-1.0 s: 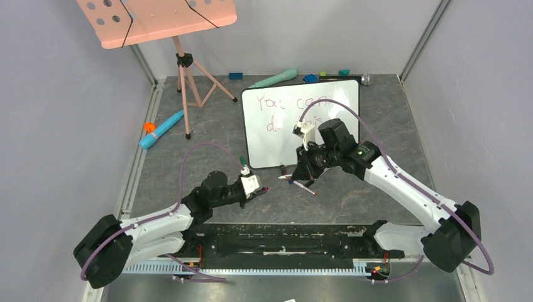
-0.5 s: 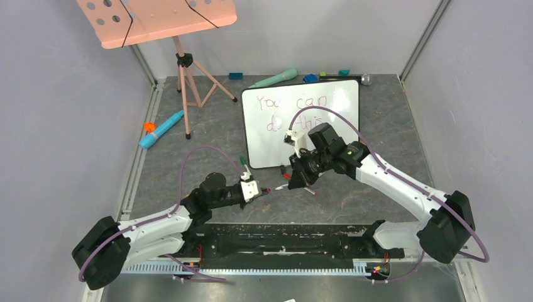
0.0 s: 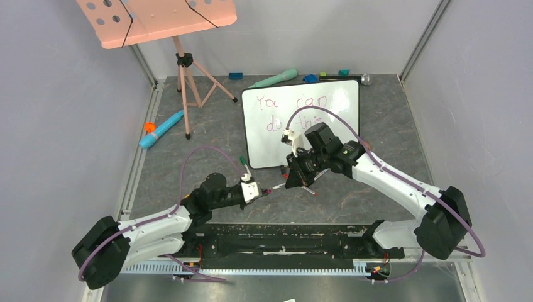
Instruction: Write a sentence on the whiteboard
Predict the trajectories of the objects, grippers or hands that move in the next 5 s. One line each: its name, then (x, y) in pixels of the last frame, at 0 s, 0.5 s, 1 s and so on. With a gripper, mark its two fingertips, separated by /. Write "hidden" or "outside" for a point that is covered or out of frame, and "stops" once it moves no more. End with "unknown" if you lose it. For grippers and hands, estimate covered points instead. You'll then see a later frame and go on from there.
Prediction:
white marker with magenta tip: (288, 183) (286, 185) (286, 186) (285, 187) (283, 188) (282, 188) (291, 187) (297, 184) (299, 177) (300, 197) (302, 229)
magenta marker cap: (266, 192) (266, 192) (266, 193) (266, 193) (267, 193) (268, 193) (280, 193) (286, 193) (289, 186) (286, 202) (285, 229)
robot's left gripper: (267, 192)/(267, 192) (267, 192)/(267, 192) (267, 192)/(267, 192) (267, 192)/(267, 192) (266, 195)/(266, 195) (270, 193)/(270, 193) (293, 191)/(293, 191) (295, 197)/(295, 197) (292, 175)/(299, 185) (262, 158)/(280, 170) (229, 156)/(248, 162)
robot's right gripper: (286, 185)/(287, 185) (284, 186)/(284, 185) (285, 188)/(285, 187) (284, 189)/(285, 188) (275, 194)/(276, 193) (276, 191)/(277, 190) (296, 189)/(297, 188) (298, 196)/(299, 194) (296, 181)/(297, 180) (288, 169)/(294, 166) (319, 156)/(334, 153)

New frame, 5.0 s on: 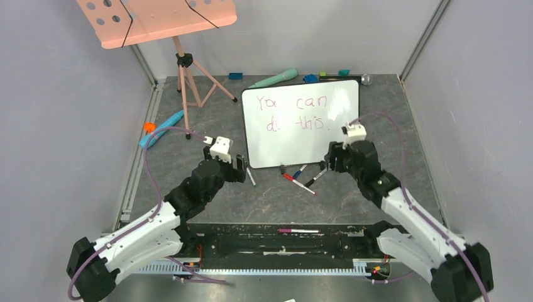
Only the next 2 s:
robot's left gripper: (226, 156)/(246, 161) (204, 152)/(225, 153) (197, 154)/(216, 155) (188, 146)/(207, 145) (185, 144)/(207, 142)
robot's right gripper: (325, 156)/(341, 154) (353, 162)/(372, 163) (361, 152)/(383, 155) (360, 146)/(386, 150) (360, 146)/(385, 149)

